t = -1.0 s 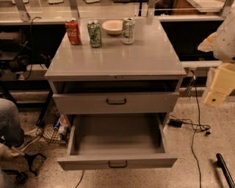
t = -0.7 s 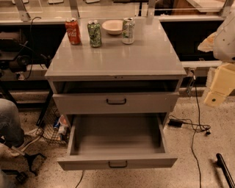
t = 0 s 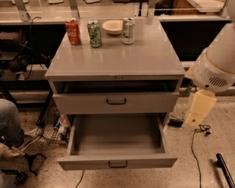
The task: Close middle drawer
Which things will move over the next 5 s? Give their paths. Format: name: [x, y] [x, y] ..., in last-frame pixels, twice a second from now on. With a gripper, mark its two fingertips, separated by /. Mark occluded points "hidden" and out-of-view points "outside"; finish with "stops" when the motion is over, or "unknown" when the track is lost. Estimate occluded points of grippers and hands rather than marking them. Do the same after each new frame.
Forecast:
grey drawer with black handle: [117, 141] [117, 141] [117, 141] [117, 141] [117, 141] [117, 141] [117, 141] [117, 141] [117, 141] [117, 138] [117, 135]
robot gripper: [191, 125]/[186, 126] [183, 135]/[179, 136] [176, 145]/[172, 146] [165, 160]/[164, 159] [163, 169]/[160, 167] [159, 175]/[157, 172] [158, 177]/[155, 173] [157, 177]/[154, 173] [154, 174]/[152, 171] [149, 168]/[148, 164] [145, 162]/[144, 158]

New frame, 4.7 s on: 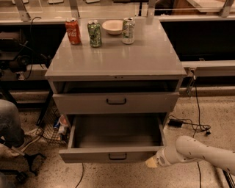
grey drawer with black handle: [117, 137] [117, 133] [117, 130] [117, 129] [117, 127] [117, 124] [117, 122] [117, 122] [117, 122] [117, 120] [117, 119]
robot gripper: [148, 166]/[146, 162] [144, 160]/[142, 156] [140, 155]/[139, 151] [140, 151]/[138, 147] [139, 146]/[138, 142] [138, 141]/[137, 137] [138, 137]/[137, 133] [138, 139]/[136, 135] [138, 141]/[137, 137] [138, 139]/[136, 135] [137, 137]/[136, 133]

